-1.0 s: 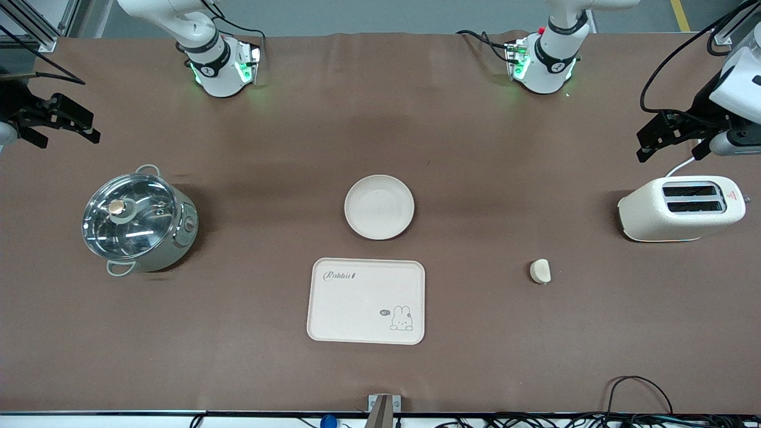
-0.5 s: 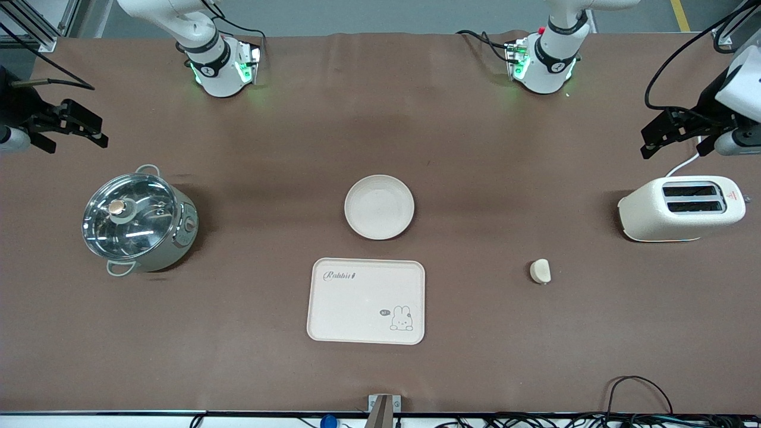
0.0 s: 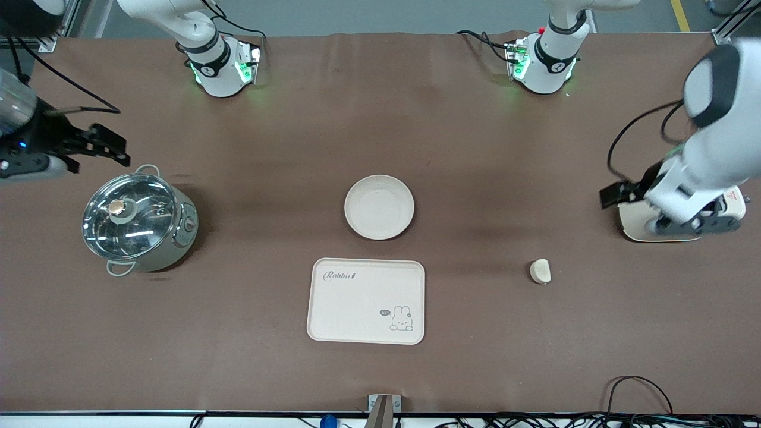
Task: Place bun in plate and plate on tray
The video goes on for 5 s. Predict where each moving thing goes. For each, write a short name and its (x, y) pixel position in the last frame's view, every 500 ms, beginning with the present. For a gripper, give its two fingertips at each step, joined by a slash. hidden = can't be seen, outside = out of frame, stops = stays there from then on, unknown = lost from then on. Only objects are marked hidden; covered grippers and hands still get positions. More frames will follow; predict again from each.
small white bun: (540, 271) (540, 271) (540, 271) (538, 272) (508, 263) (477, 251) hidden hidden (398, 202) stops
robot's left gripper: (604, 204)/(648, 202) (548, 258)/(584, 256) (529, 273)/(560, 270) (533, 274)/(546, 273) (508, 270)/(515, 270) (436, 233)/(442, 232) (385, 205)/(394, 203) (381, 215)/(411, 207) (449, 243)/(484, 240) (532, 260)/(571, 262) (586, 201)/(634, 202)
robot's right gripper: (81, 169)/(127, 163) (154, 203)/(194, 194) (210, 222)/(245, 213) (247, 224)/(280, 215) (265, 222)/(295, 213) (284, 217)/(313, 209) (300, 216)/(326, 208) (324, 218)/(346, 210) (341, 219)/(357, 213) (345, 220)/(355, 215) (348, 219)/(352, 217)

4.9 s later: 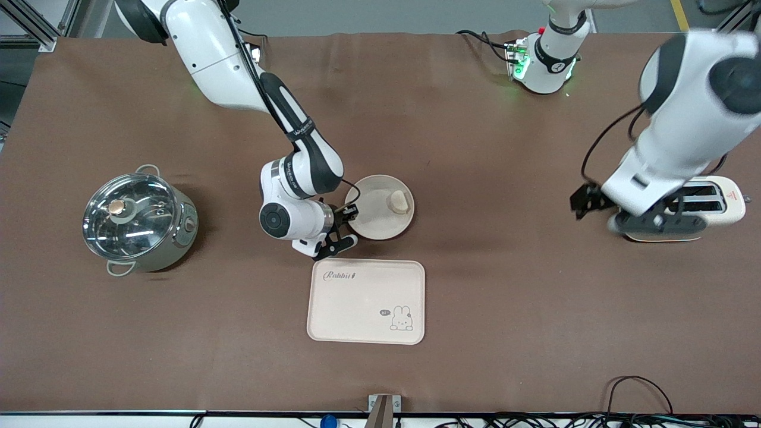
small white bun: (398, 202) (401, 209) (403, 232) (396, 263) (390, 293) (389, 304) stops
round cream plate: (379, 207) (381, 212) (381, 235) (374, 263) (367, 291) (366, 300) stops
robot's left gripper: (579, 215)/(626, 216) (601, 159)/(651, 159) (603, 164)/(654, 165) (603, 165)/(655, 166) (604, 166)/(655, 167) (604, 166)/(655, 167) (604, 166)/(655, 167) (604, 167)/(656, 168) (605, 167)/(656, 169) (631, 170)/(683, 173) (629, 170)/(681, 173)
robot's right gripper: (347, 219)/(353, 216) (350, 219)/(351, 219) (345, 246)/(347, 245) (331, 281)/(332, 281) (332, 295)/(333, 295) (334, 294)/(335, 294) (323, 299)/(337, 299) (273, 299)/(304, 295) (156, 252)/(199, 247) (74, 186)/(124, 184) (28, 141)/(77, 140)

